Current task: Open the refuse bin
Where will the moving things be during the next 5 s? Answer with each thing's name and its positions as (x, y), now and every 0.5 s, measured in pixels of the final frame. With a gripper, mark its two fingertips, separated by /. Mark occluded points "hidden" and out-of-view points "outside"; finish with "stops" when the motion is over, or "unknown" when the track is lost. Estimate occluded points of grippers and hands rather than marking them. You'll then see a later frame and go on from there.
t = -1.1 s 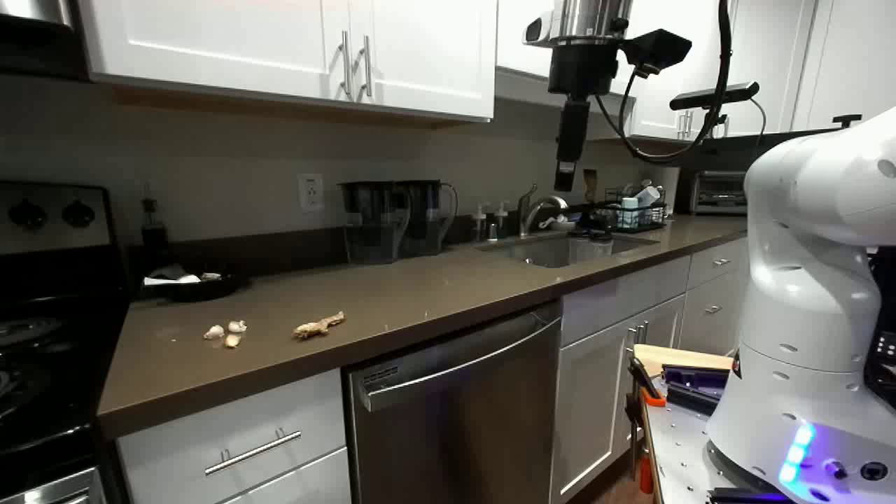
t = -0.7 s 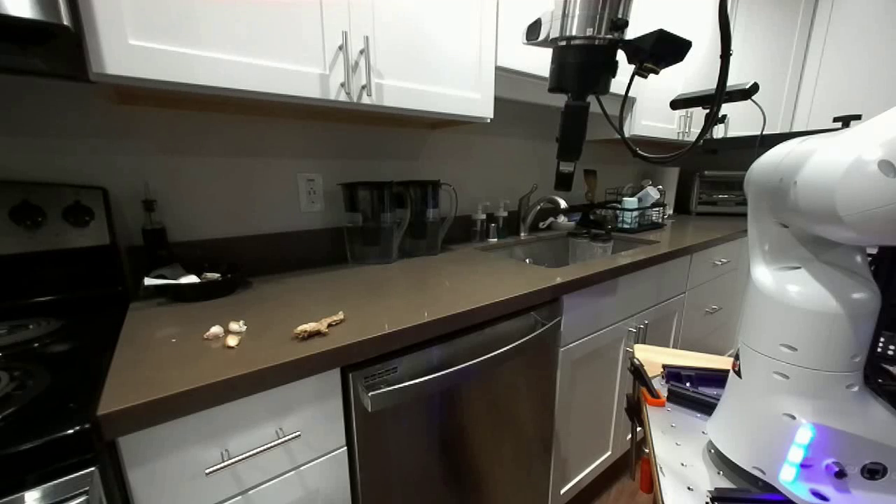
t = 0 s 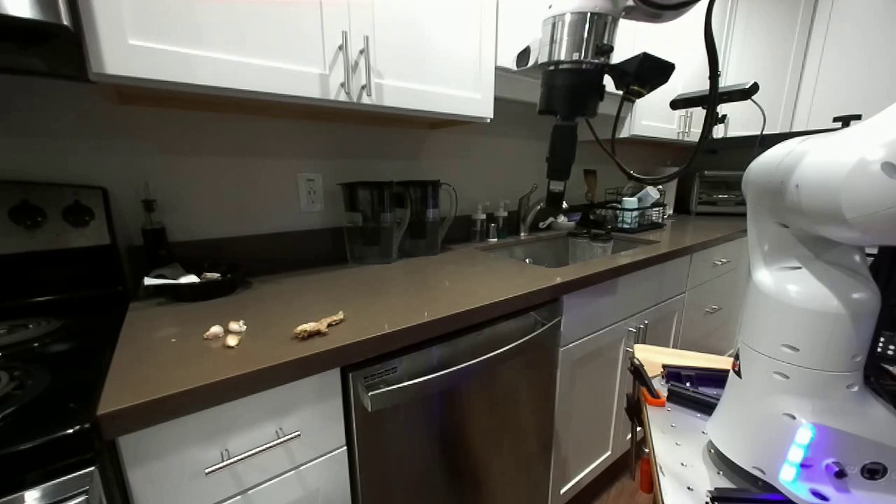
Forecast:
gripper: (555, 201)/(553, 211) (512, 266)/(506, 274) (499, 362)/(499, 379) (496, 442)/(502, 473) outside outside outside outside outside outside outside

